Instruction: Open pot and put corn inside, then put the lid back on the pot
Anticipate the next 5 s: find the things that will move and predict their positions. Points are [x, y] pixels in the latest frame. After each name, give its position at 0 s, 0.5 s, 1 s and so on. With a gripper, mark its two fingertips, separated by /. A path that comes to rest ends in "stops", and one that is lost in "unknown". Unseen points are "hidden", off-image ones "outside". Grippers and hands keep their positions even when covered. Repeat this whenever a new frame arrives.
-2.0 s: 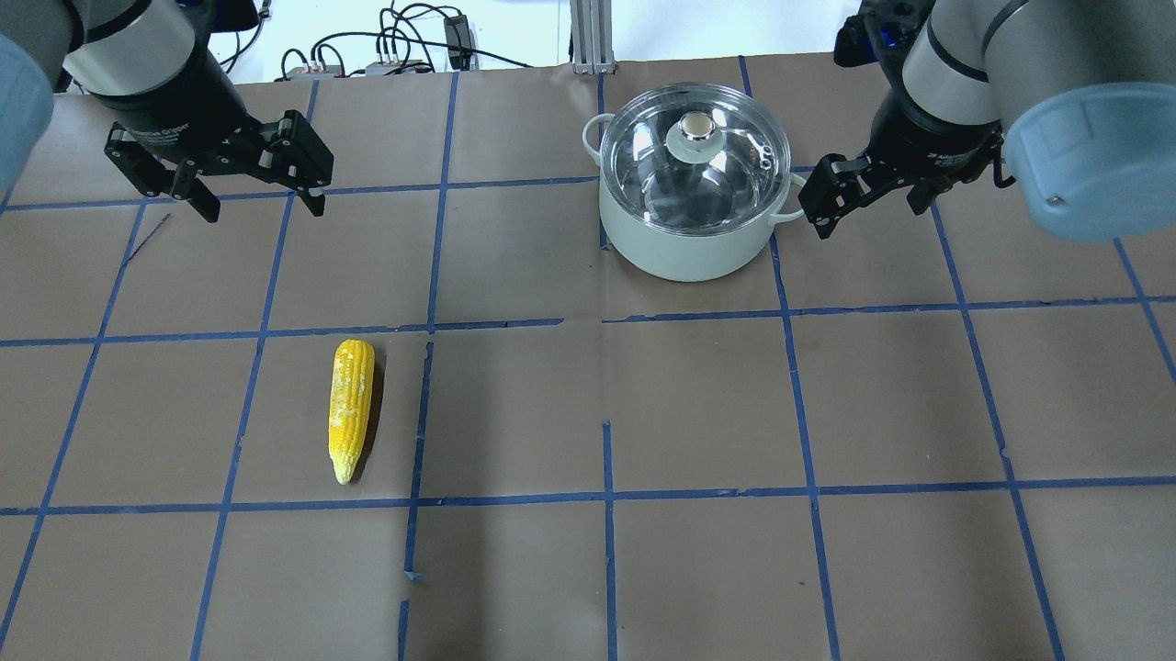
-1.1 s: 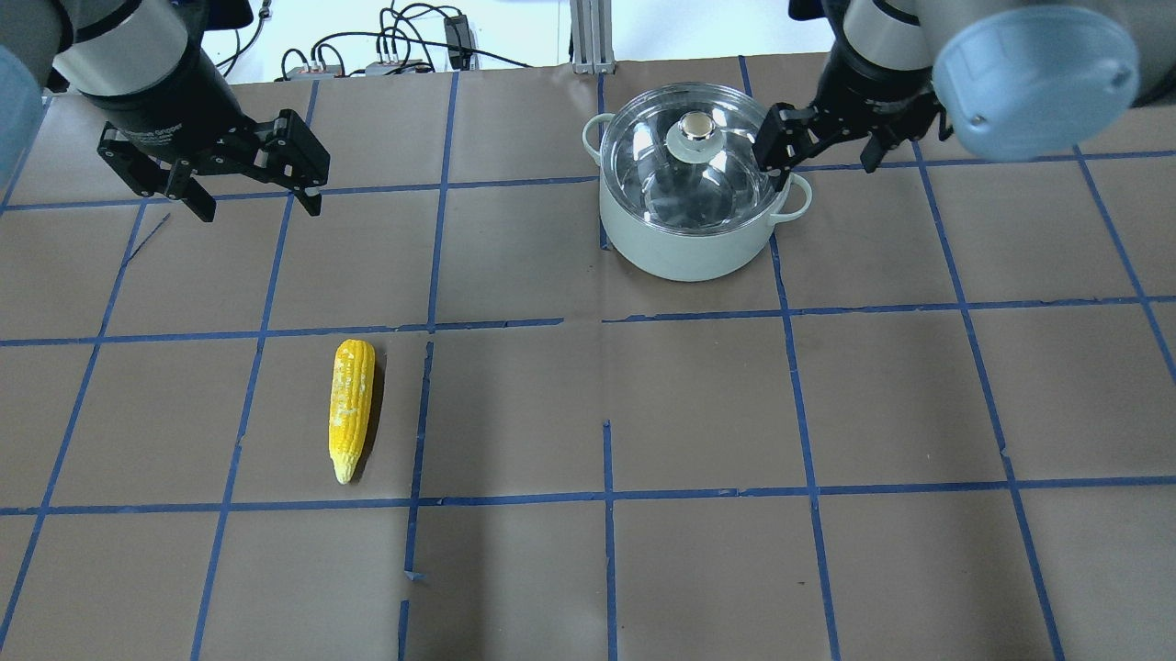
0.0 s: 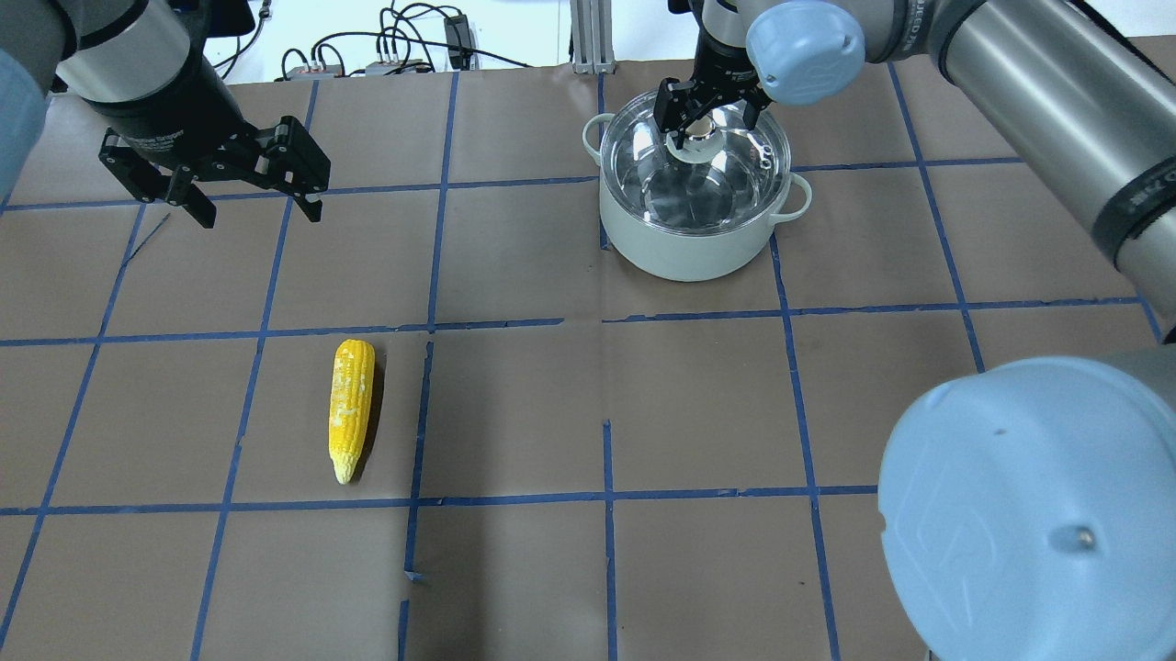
yellow corn cob: [349, 409] [349, 409] [349, 409] [349, 409] [349, 409] [349, 409] [349, 410] [347, 409] [393, 364] [438, 319] [512, 269]
glass pot lid: [695, 158] [695, 158] [695, 158] [695, 158] [695, 158] [705, 155] [735, 150] [786, 183] [822, 225] [857, 266] [890, 289]
robot's left gripper: [217, 219]/[315, 214] [213, 214]/[311, 209] [219, 224]/[315, 215] [229, 253]/[322, 241] [236, 298]/[319, 292] [268, 337]/[340, 338] [302, 379]/[368, 381] [326, 395]/[367, 395] [328, 366]/[356, 366] [381, 312]/[410, 308] [490, 243]/[521, 234]
robot's right gripper: [680, 147]/[746, 131] [672, 127]/[737, 110] [671, 137]/[732, 121] [667, 146]/[724, 131] [677, 156]/[716, 145] [688, 145]/[725, 135] [715, 129]/[756, 120] [762, 165]/[807, 155] [806, 232]/[853, 221] [846, 280]/[894, 271] [867, 280]/[914, 270]

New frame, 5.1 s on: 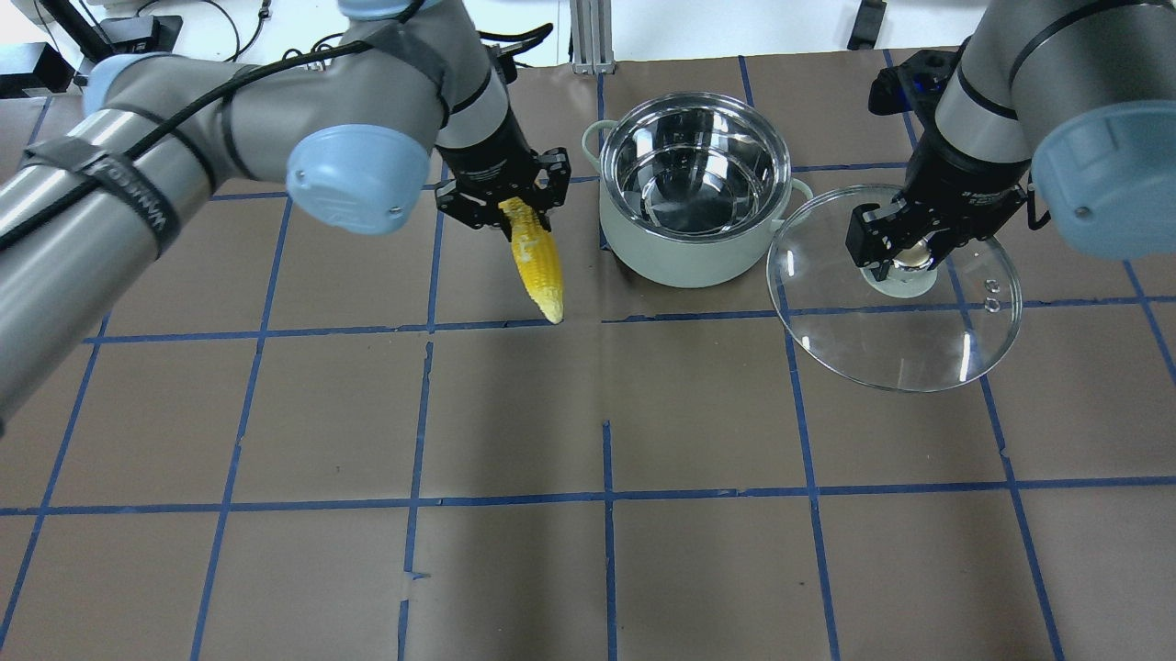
yellow corn cob: [533, 259] [634, 201] [680, 171] [682, 171] [682, 183] [691, 181] stops
glass pot lid: [895, 288] [922, 292] [924, 296] [924, 296] [912, 283] [863, 234] [796, 183] [722, 144] [707, 148] [701, 155] [701, 156]
robot's left gripper: [511, 233]/[542, 225] [614, 177]/[644, 171] [659, 145]/[688, 140] [655, 136]/[692, 130] [621, 140]/[693, 131] [562, 146]/[638, 147] [468, 163]/[549, 168] [332, 198]/[421, 194] [240, 232]/[334, 220] stops
robot's right gripper: [873, 279]/[919, 269] [903, 280]/[950, 273] [903, 285]/[950, 278] [904, 285]/[950, 278] [904, 284]/[950, 277] [875, 252]/[921, 245] [773, 163]/[816, 152] [700, 134]/[737, 122] [688, 146]/[723, 134] [685, 155]/[719, 143] [686, 156]/[720, 144]

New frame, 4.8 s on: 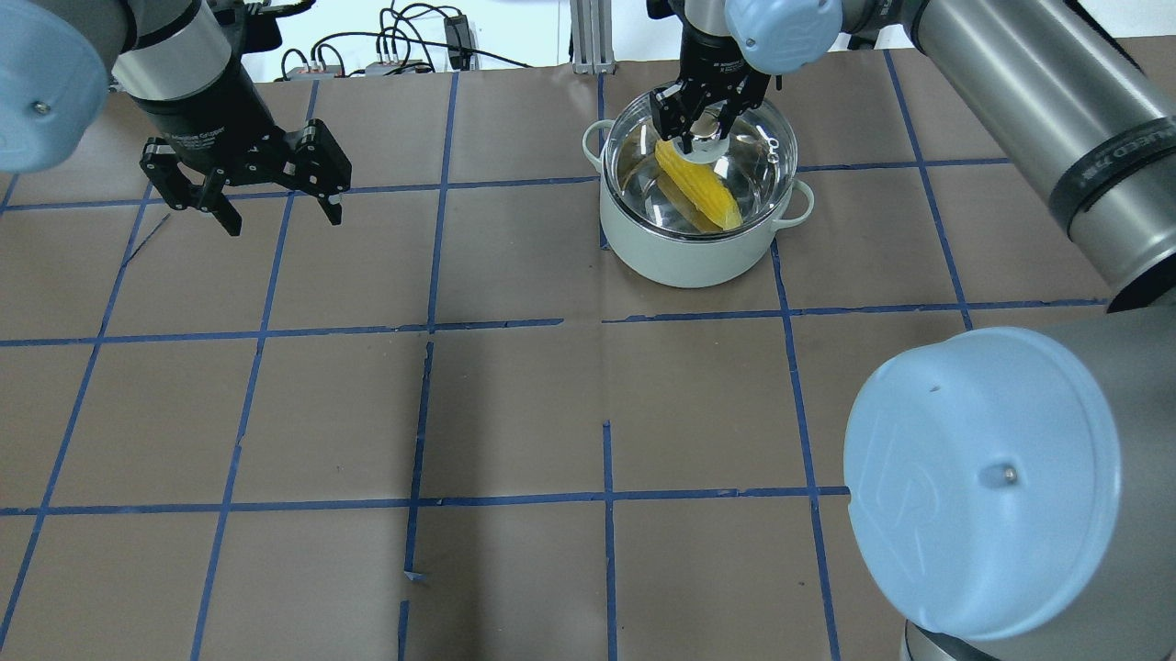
robot's right gripper: [686, 156]/[720, 144] [686, 154]/[720, 143] [685, 154]/[720, 143] [684, 160]/[718, 149] [683, 158]/[717, 147] [683, 158]/[717, 146] [682, 159]/[716, 147] [682, 160]/[715, 148] [667, 149]/[729, 128] [686, 163]/[752, 141] [747, 204]/[824, 180]

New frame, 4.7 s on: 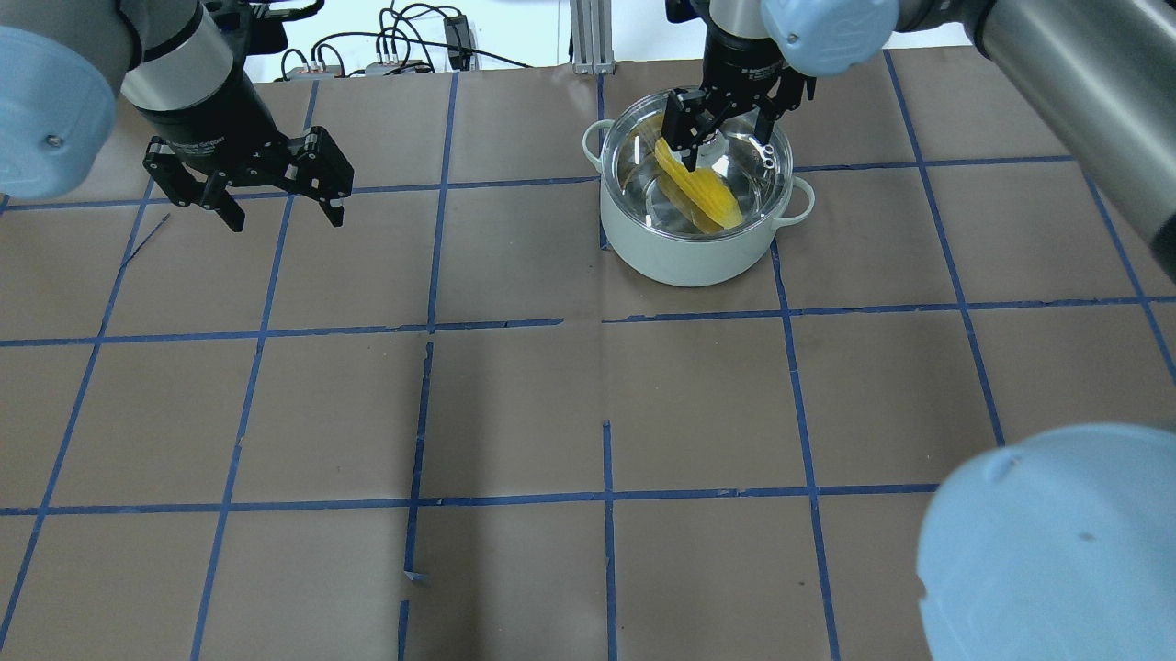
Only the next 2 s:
robot's right gripper: [707, 182]/[776, 160] [781, 204]/[863, 179] [824, 204]/[911, 174] [811, 206]/[897, 178] [802, 207]/[887, 179]

